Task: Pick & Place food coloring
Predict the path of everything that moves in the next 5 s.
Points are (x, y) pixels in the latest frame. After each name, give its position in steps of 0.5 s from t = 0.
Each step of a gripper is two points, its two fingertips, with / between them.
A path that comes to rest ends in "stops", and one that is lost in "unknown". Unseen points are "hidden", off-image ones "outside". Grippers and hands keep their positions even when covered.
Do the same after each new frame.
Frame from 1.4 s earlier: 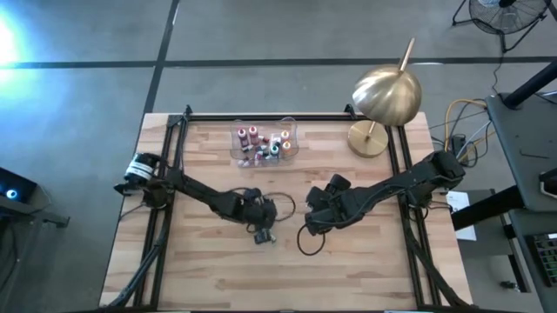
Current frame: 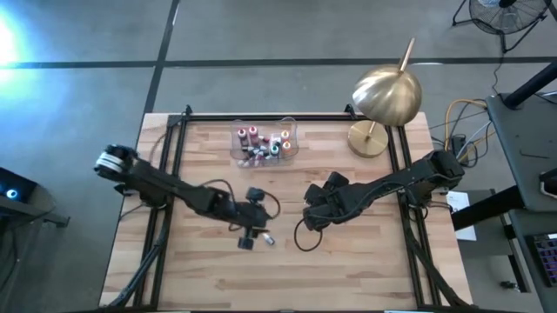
small dark food coloring bottle: (268, 238) (269, 237) (265, 188) (263, 150) stops
robot's left gripper: (273, 219)/(271, 229) (275, 234)/(272, 242) (270, 219)/(269, 220) (255, 136)/(256, 138) (247, 130)/(254, 140) (230, 156)/(234, 166) (213, 177)/(209, 186) (204, 167)/(202, 175) (216, 177)/(215, 185) (217, 176)/(215, 184) (218, 172)/(217, 180)
robot's right gripper: (314, 202)/(320, 192) (314, 207)/(320, 196) (315, 206)/(320, 195) (312, 205)/(317, 194) (311, 205)/(317, 194) (292, 201)/(296, 189) (317, 191)/(318, 181) (345, 181)/(343, 172) (342, 198)/(342, 190) (350, 195)/(347, 186) (357, 195)/(352, 186)

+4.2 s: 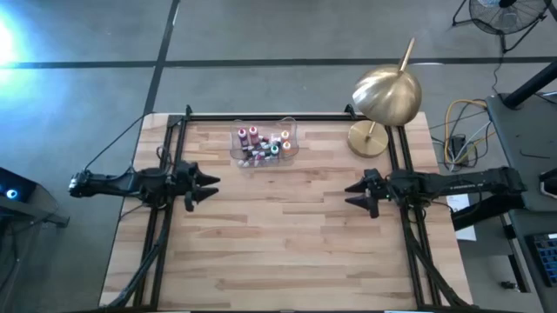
robot's right gripper: (344, 200)/(344, 191) (355, 191)/(351, 182) (357, 195)/(352, 186) stops

